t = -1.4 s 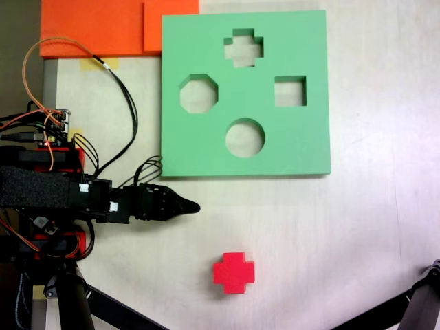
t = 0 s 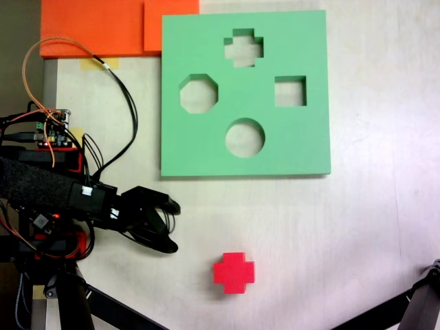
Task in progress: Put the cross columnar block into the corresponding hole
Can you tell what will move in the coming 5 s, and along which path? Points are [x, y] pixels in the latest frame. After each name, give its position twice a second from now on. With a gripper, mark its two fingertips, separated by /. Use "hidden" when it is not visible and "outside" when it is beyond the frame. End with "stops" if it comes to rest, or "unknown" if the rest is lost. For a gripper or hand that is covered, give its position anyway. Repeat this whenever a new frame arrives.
red cross-shaped block: [234, 273] [234, 273] [234, 273] [234, 273] [234, 272] [233, 266] [221, 263] [216, 202] [213, 135] [221, 82] [238, 46]
black robot gripper: [176, 249]/[179, 210] [151, 272]/[158, 223] [197, 294]/[204, 239] [229, 307]/[234, 250] [234, 304]/[237, 253] [233, 288]/[236, 248] [220, 282]/[223, 245] [213, 221]/[215, 183] [209, 153]/[210, 116] [217, 100]/[217, 63] [234, 63]/[234, 27]

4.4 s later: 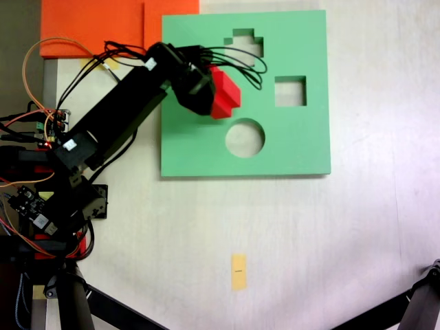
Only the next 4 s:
red cross-shaped block: [217, 91] [238, 46] [237, 43] [241, 43] [243, 43] stops
black robot gripper: [213, 109]/[212, 72] [234, 64]/[234, 27] [234, 61]/[233, 24] [238, 61]/[237, 24] [242, 69]/[241, 24] [232, 87]/[221, 37] [198, 131]/[180, 100] [204, 198]/[198, 189] [207, 205]/[206, 204]

